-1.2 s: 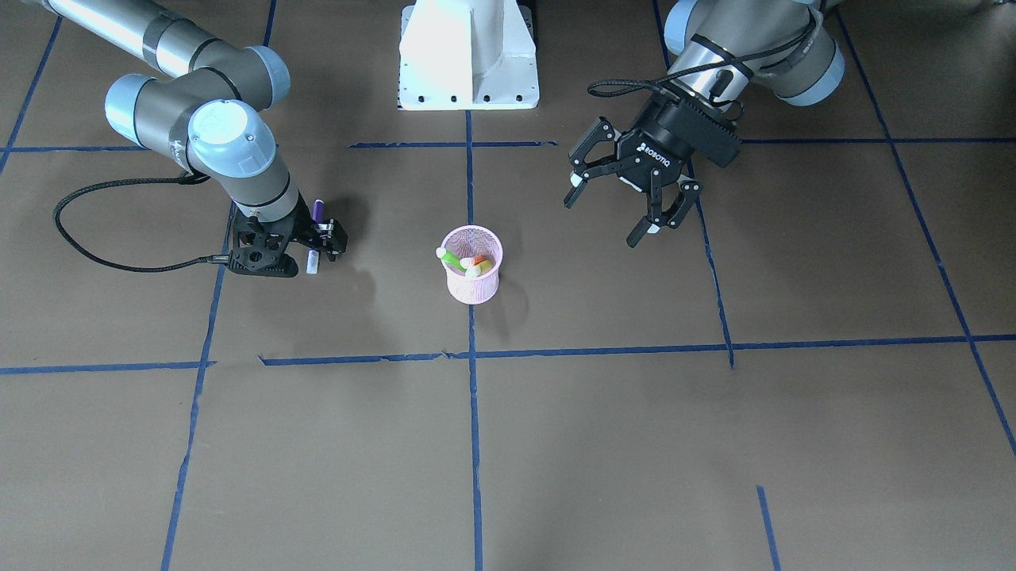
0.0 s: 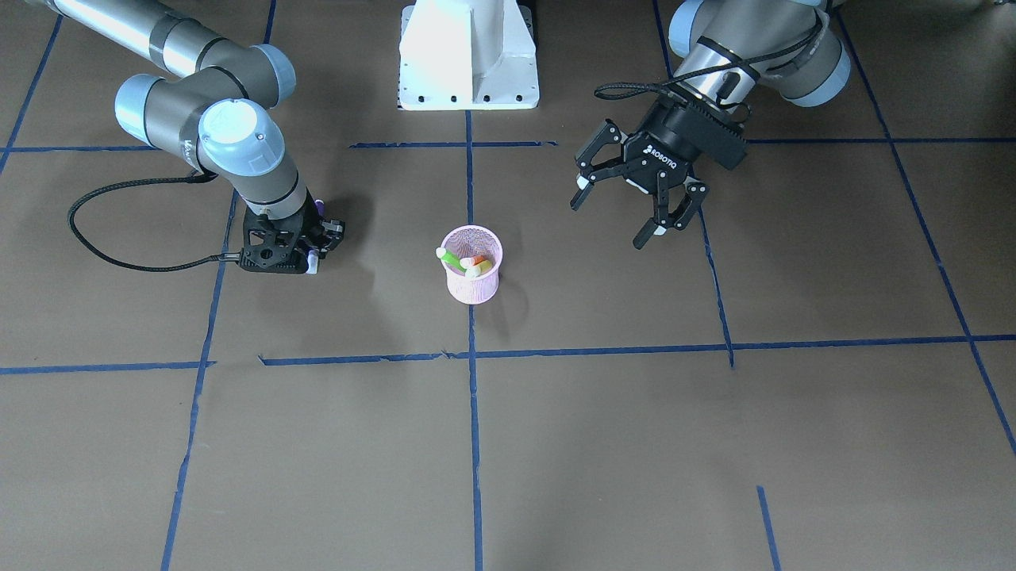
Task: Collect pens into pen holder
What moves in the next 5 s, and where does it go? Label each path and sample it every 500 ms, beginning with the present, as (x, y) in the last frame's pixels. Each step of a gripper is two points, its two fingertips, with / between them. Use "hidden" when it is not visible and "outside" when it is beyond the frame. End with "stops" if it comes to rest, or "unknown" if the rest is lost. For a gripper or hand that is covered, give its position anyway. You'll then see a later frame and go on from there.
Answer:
purple pen: (314, 236) (322, 232) (335, 225) (359, 217) (404, 206) (446, 208) (479, 243) (478, 249) (480, 254) stops
robot's left gripper: (632, 245)/(575, 210) (634, 246)/(576, 210) (644, 248)/(588, 217) (680, 259)/(621, 236) (705, 264)/(645, 245) (718, 267)/(659, 248) (727, 270)/(668, 251) (728, 270)/(669, 251) (729, 270)/(669, 251) (743, 271)/(683, 252) (813, 275)/(749, 255)
robot's right gripper: (327, 255)/(305, 254) (328, 250)/(317, 250) (340, 230)/(329, 231) (375, 223)/(363, 227) (432, 204)/(419, 210) (466, 219)/(453, 224) (497, 249)/(485, 254) (491, 251)/(480, 256) (512, 229)/(477, 247) (520, 215)/(462, 245) (478, 257)/(416, 285)

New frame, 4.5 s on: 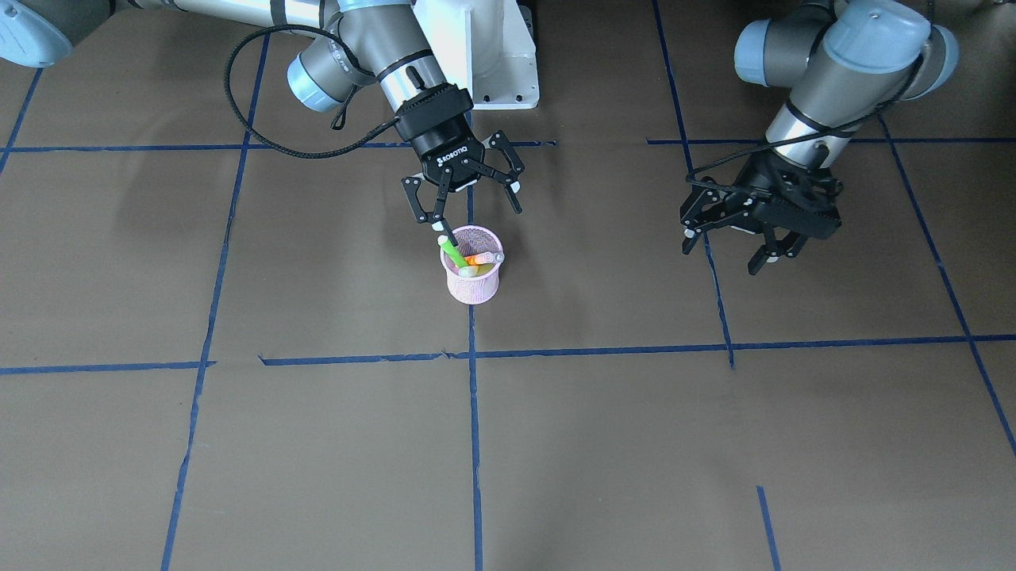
robot's left gripper: (746, 271)/(686, 252) (819, 275)/(755, 255) (898, 271)/(830, 253) outside/(955, 254) outside outside outside outside outside stops
robot's right gripper: (519, 216)/(460, 246) (469, 262)/(407, 290) (297, 321)/(225, 336) (89, 339)/(6, 349) outside outside outside outside outside outside outside

